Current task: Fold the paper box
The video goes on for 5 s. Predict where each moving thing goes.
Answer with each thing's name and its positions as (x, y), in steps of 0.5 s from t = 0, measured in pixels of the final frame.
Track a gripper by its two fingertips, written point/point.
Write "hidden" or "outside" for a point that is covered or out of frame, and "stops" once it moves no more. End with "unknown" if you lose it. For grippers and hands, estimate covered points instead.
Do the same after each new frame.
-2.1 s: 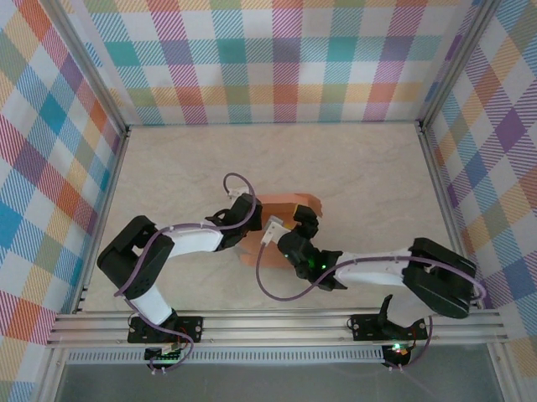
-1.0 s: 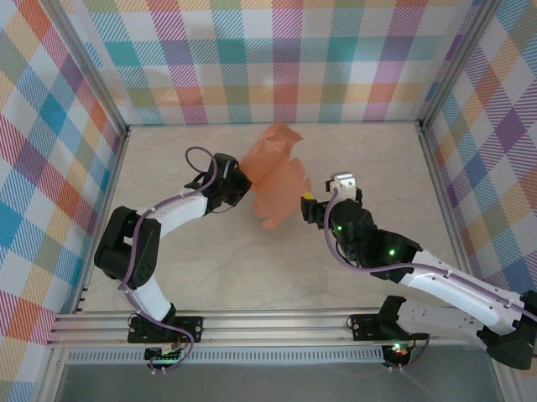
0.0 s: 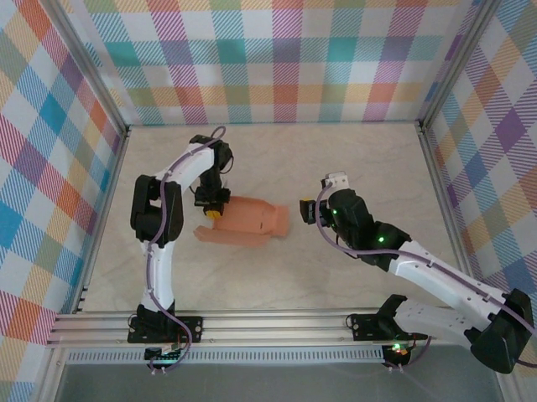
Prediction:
orange paper box: (246, 222) (243, 229) (243, 229) (243, 229) (243, 229) (245, 225) (247, 219) (249, 213) (264, 213) (283, 218) (283, 217)
robot's left gripper: (214, 218)/(215, 218) (212, 224)/(217, 226) (210, 215)/(225, 218) (188, 186)/(220, 187) (138, 210)/(175, 202) (130, 214)/(168, 205) (134, 216)/(171, 208) (144, 212)/(180, 205) (157, 206)/(191, 200) (161, 209)/(194, 202) (169, 211)/(201, 203)
robot's right gripper: (307, 199)/(334, 193) (303, 199)/(330, 193) (303, 199)/(329, 193) (293, 202)/(318, 197) (254, 203)/(266, 190) (240, 212)/(247, 202) (245, 209)/(245, 209) (265, 196)/(265, 196) (295, 207)/(295, 207) (297, 211)/(317, 212) (298, 193)/(313, 179)

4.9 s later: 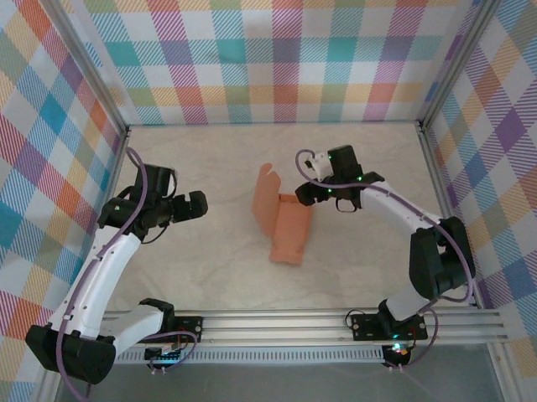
robot's left gripper: (167, 211)/(199, 203) (170, 213)/(202, 205) (170, 214)/(202, 205) (170, 215)/(202, 207) (171, 219)/(203, 211) (188, 218)/(213, 215) (254, 226)/(267, 244) (276, 229)/(283, 244) (275, 224)/(284, 240) (278, 229)/(286, 244) (286, 234)/(291, 248)
robot's right gripper: (299, 194)/(317, 183) (293, 197)/(299, 181) (294, 196)/(296, 186) (292, 198)/(293, 193) (296, 192)/(296, 192) (309, 188)/(309, 188) (312, 215)/(313, 215) (315, 214)/(315, 214) (312, 216)/(314, 215) (305, 219)/(316, 215) (311, 222)/(317, 221)

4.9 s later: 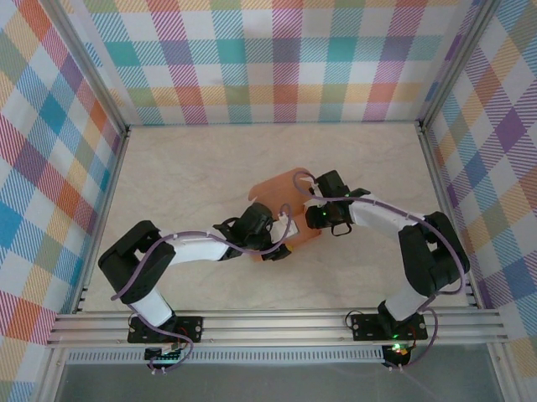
orange paper box: (284, 214) (284, 211) (285, 207) (287, 202) (285, 201) (285, 200) (284, 198) (282, 196) (282, 195) (284, 197) (285, 199)
robot's left gripper: (284, 234)/(290, 248) (290, 237)/(295, 250) (289, 236)/(293, 246) (284, 230)/(289, 236) (285, 231)/(290, 238) (285, 231)/(290, 238) (282, 228)/(287, 233) (282, 226)/(287, 230) (283, 224)/(288, 226) (275, 221)/(288, 226) (240, 196)/(261, 200)
robot's right gripper: (310, 221)/(318, 219) (312, 223)/(316, 222) (313, 224)/(317, 224) (313, 225)/(316, 224) (309, 211)/(316, 210) (311, 211)/(312, 211) (308, 211)/(309, 210) (307, 208)/(308, 208) (308, 205)/(308, 205) (309, 210)/(309, 210) (316, 212)/(316, 212)

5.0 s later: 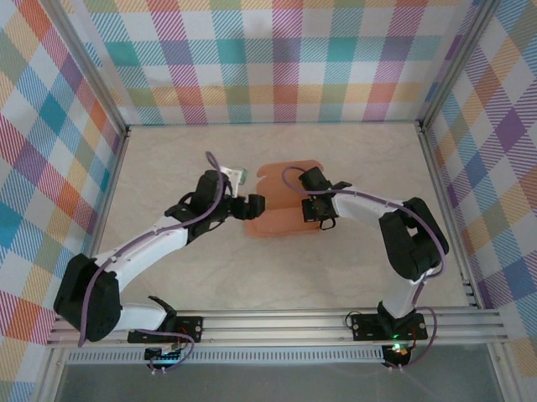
orange paper box: (285, 199) (289, 196) (294, 193) (296, 192) (293, 195) (291, 198) (293, 196) (293, 195) (293, 195) stops
robot's left gripper: (241, 196)/(262, 200) (230, 223)/(244, 212) (258, 224)/(267, 215) (268, 217)/(274, 212) (277, 226)/(282, 224) (282, 233)/(291, 230) (269, 213)/(283, 211) (254, 207)/(273, 209) (265, 210)/(278, 210) (273, 207)/(285, 206) (269, 205)/(282, 202)

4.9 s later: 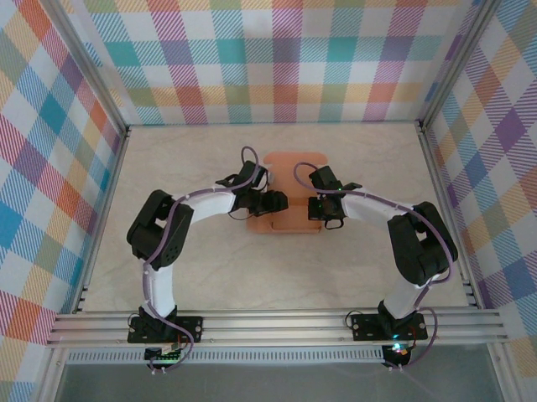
orange paper box: (292, 193) (296, 181) (298, 173) (299, 173) (303, 175) (301, 179) (297, 185) (293, 190) (289, 193) stops
robot's left gripper: (273, 209)/(286, 206) (219, 182)/(235, 173) (229, 204)/(243, 191) (245, 195)/(253, 188) (259, 198)/(266, 192) (265, 200)/(270, 196) (265, 208)/(271, 203) (266, 213)/(273, 206) (266, 215)/(273, 209) (262, 222)/(269, 216) (266, 223)/(271, 219)
robot's right gripper: (318, 213)/(318, 213) (319, 205)/(319, 205) (315, 194)/(315, 194) (317, 199)/(317, 199) (316, 201)/(316, 201) (314, 203)/(314, 203) (314, 208)/(315, 208) (312, 213)/(312, 213) stops

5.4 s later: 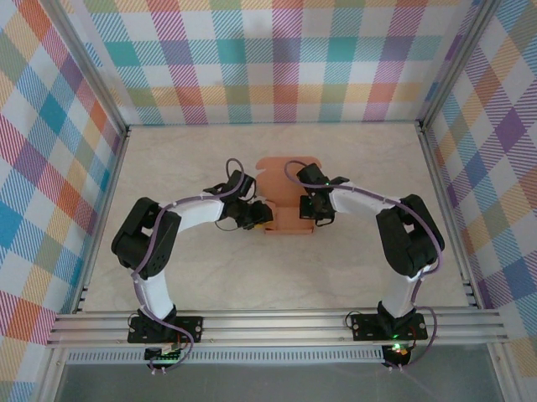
robot's left gripper: (264, 223)/(271, 221) (262, 225)/(268, 224) (260, 226)/(262, 226) (256, 224)/(263, 224) (254, 220)/(266, 219) (246, 217)/(262, 214) (243, 216)/(261, 213) (234, 218)/(252, 214) (224, 221)/(240, 216) (218, 220)/(234, 214) (219, 221)/(234, 214)
robot's right gripper: (311, 214)/(311, 214) (308, 215)/(309, 215) (306, 216)/(306, 216) (304, 216)/(305, 216) (305, 215)/(305, 215) (305, 213)/(306, 213) (301, 213)/(311, 214) (300, 212)/(308, 213) (305, 214)/(306, 214) (311, 214)/(315, 214) (304, 205)/(317, 203)

